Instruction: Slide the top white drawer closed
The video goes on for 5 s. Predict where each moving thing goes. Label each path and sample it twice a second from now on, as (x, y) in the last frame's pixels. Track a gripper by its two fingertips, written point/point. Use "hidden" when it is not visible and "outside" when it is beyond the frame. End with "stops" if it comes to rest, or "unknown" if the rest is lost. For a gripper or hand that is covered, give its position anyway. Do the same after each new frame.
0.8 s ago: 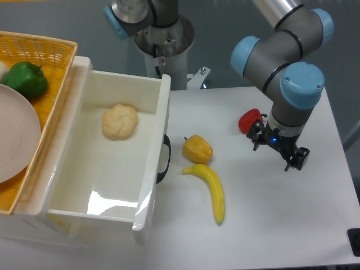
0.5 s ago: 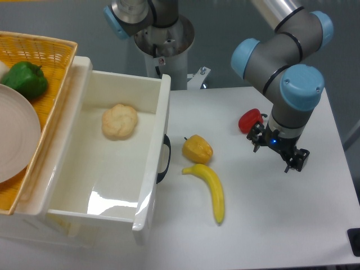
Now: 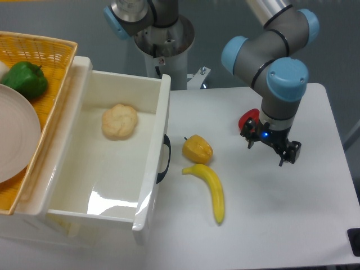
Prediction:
white drawer with black handle: (108, 153) (108, 153) (108, 153) (108, 153) (108, 153) (108, 153) (98, 152) (87, 150) (72, 149) (61, 148) (51, 147)
round bread roll: (119, 121) (119, 121) (119, 121) (119, 121) (119, 121) (119, 121) (112, 120) (103, 119) (91, 117) hidden hidden
gripper: (280, 162)/(251, 146) (262, 160)/(232, 149) (216, 163)/(216, 163) (191, 168)/(191, 168) (177, 163)/(177, 163) (172, 159)/(172, 159) (163, 158)/(163, 158) (152, 157)/(152, 157) (137, 157)/(137, 157) (119, 156)/(119, 156) (106, 157)/(106, 157)

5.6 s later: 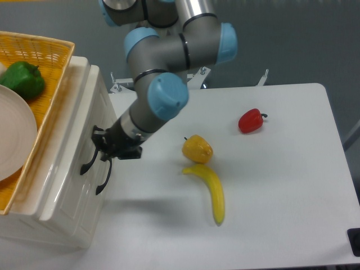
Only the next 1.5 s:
gripper: (99, 157)/(99, 157) (175, 165)/(157, 161) (256, 153)/(223, 154) (293, 150)/(259, 142)

